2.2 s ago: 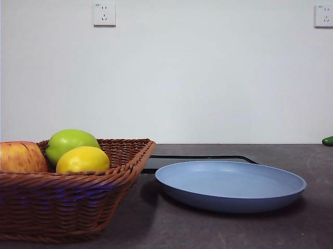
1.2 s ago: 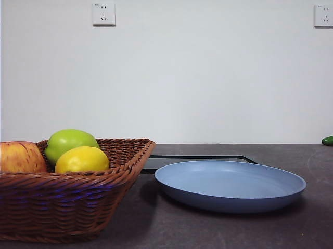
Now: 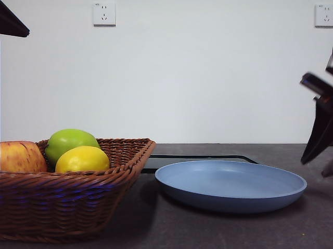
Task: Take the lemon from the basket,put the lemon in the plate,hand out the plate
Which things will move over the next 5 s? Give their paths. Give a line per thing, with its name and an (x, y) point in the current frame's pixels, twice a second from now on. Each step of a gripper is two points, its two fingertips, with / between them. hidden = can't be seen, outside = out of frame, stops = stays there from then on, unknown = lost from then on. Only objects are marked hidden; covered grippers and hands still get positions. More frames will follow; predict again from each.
yellow lemon: (83, 166) (83, 166) (83, 166) (83, 166) (88, 158) (94, 148) (149, 106) (217, 98) (224, 109) (224, 101) (216, 128)
blue plate: (231, 186) (231, 181) (236, 147) (256, 109) (263, 105) (265, 108) (256, 120) (228, 127) (224, 129) (217, 115) (209, 135)
left gripper: (27, 35)/(29, 32) (24, 48)/(27, 45) (50, 64)/(65, 50) (65, 107)/(98, 95) (69, 132)/(105, 128) (76, 149)/(112, 153) (130, 115)/(169, 116) (197, 110)/(241, 107) (191, 107)/(240, 100) (110, 0)/(156, 3) outside
right gripper: (303, 163)/(323, 175) (290, 173)/(301, 180) (294, 144)/(299, 147) (314, 107)/(320, 111) (321, 103)/(326, 106) (323, 104)/(329, 107) (315, 114)/(318, 117) (289, 124)/(294, 127) (286, 123)/(291, 126) (270, 108)/(275, 112) (250, 130)/(254, 132)

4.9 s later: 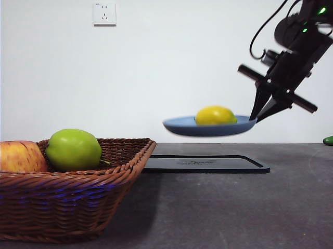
yellow lemon: (216, 119) (215, 149) stops
blue plate: (210, 126) (209, 157) stops
left gripper: outside outside outside outside (43, 29)/(46, 26) (25, 54)/(27, 51) (11, 59)/(14, 55) outside outside outside outside
right gripper: (250, 120)/(255, 123) (248, 154)/(253, 155) (250, 106)/(265, 112) (274, 44)/(277, 43) outside (287, 20)/(290, 23) stops

